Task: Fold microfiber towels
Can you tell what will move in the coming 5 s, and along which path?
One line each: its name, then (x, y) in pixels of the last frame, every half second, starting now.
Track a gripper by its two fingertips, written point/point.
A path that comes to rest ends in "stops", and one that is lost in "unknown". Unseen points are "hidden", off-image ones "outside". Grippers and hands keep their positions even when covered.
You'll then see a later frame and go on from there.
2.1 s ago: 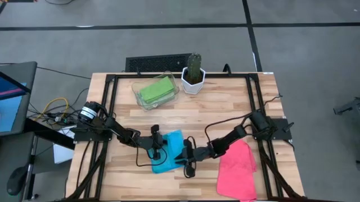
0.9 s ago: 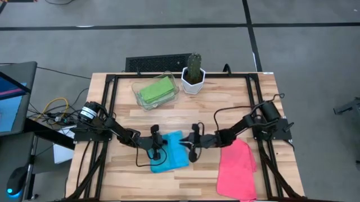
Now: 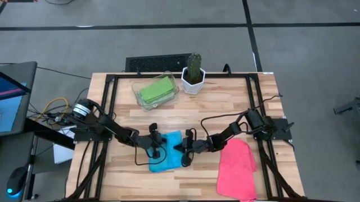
robot's left gripper: (169, 141)/(169, 141) (164, 133)/(164, 133) (170, 136)/(170, 136) stops
robot's right gripper: (175, 148)/(175, 148) (175, 148)/(175, 147) (175, 148)/(175, 147) (171, 138)/(172, 137) (173, 144)/(173, 144) (173, 154)/(173, 149) (181, 167)/(181, 163) (176, 167)/(175, 162) (174, 168)/(173, 164) (173, 167)/(173, 163) (175, 163)/(174, 160)

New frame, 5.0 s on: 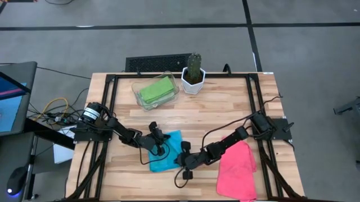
robot's right gripper: (175, 163)/(174, 161) (171, 167)/(171, 166) (172, 171)/(171, 165) (179, 143)/(180, 140) (180, 137)/(180, 136) (177, 134)/(178, 133) (177, 134)/(177, 133) (179, 153)/(179, 153) (175, 163)/(175, 163) stops

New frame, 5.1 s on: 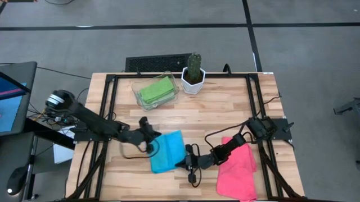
blue microfiber towel: (167, 151) (167, 151) (167, 151) (168, 151) (168, 151) (168, 151) (171, 151) (175, 150) stops
robot's left gripper: (162, 134)/(162, 134) (145, 132)/(146, 135) (148, 136)/(148, 139) (148, 138)/(148, 139) (149, 139)/(149, 139) (150, 138)/(150, 138) (161, 141)/(161, 141) (170, 132)/(170, 132) (177, 134)/(177, 134) (177, 131)/(177, 131) (178, 130)/(178, 130)
robot's right gripper: (175, 166)/(175, 165) (175, 166)/(174, 164) (174, 165)/(174, 163) (172, 160)/(171, 158) (169, 136)/(169, 136) (168, 134)/(169, 133) (169, 134)/(169, 133) (169, 134)/(169, 133) (169, 134)/(169, 133) (170, 132)/(170, 130) (177, 131)/(177, 128)

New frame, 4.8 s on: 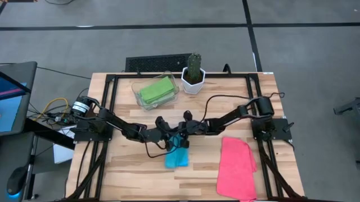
robot's left gripper: (178, 130)/(178, 131) (178, 129)/(178, 129) (180, 129)/(180, 129) (180, 129)/(180, 129) (180, 129)/(180, 129) (186, 130)/(187, 130) (188, 132)/(188, 132) (189, 130)/(190, 131) (191, 130)/(193, 135) (168, 137)/(168, 137) (175, 148)/(175, 148)
robot's right gripper: (173, 132)/(173, 129) (183, 138)/(183, 135) (185, 141)/(185, 140) (184, 142)/(184, 142) stops

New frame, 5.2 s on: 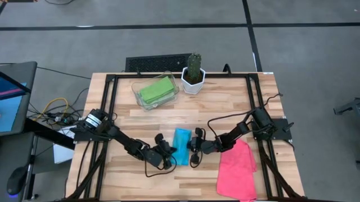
blue microfiber towel: (181, 146) (182, 146) (182, 145) (182, 144) (183, 144) (184, 143) (184, 142) stops
robot's left gripper: (176, 149)/(176, 149) (176, 148)/(176, 148) (177, 147)/(177, 147) (177, 149)/(177, 149) (178, 152)/(178, 152) (184, 156)/(184, 156) (185, 153)/(185, 153) (185, 142)/(185, 142) (180, 127)/(180, 127) stops
robot's right gripper: (183, 145)/(183, 144) (191, 141)/(191, 140) (183, 141)/(183, 140) (182, 132)/(183, 132) (183, 133)/(183, 133) (182, 132)/(183, 131) (186, 153)/(186, 152) (188, 152)/(189, 151) (189, 153)/(189, 152) (185, 142)/(186, 142) (184, 125)/(184, 125)

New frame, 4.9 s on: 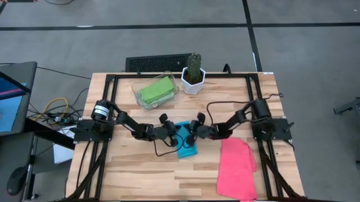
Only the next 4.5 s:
robot's left gripper: (181, 127)/(181, 127) (179, 124)/(179, 124) (176, 124)/(176, 124) (176, 125)/(176, 125) (179, 127)/(179, 127) (179, 130)/(179, 130) (177, 145)/(177, 145) (168, 157)/(169, 160) (153, 147)/(154, 152) (149, 147)/(151, 152)
robot's right gripper: (184, 126)/(184, 126) (183, 126)/(183, 126) (182, 121)/(182, 120) (184, 121)/(184, 121) (185, 123)/(185, 123) (186, 151)/(186, 151) (188, 140)/(189, 139) (185, 128)/(184, 119) (183, 125)/(181, 116) (185, 128)/(184, 119)

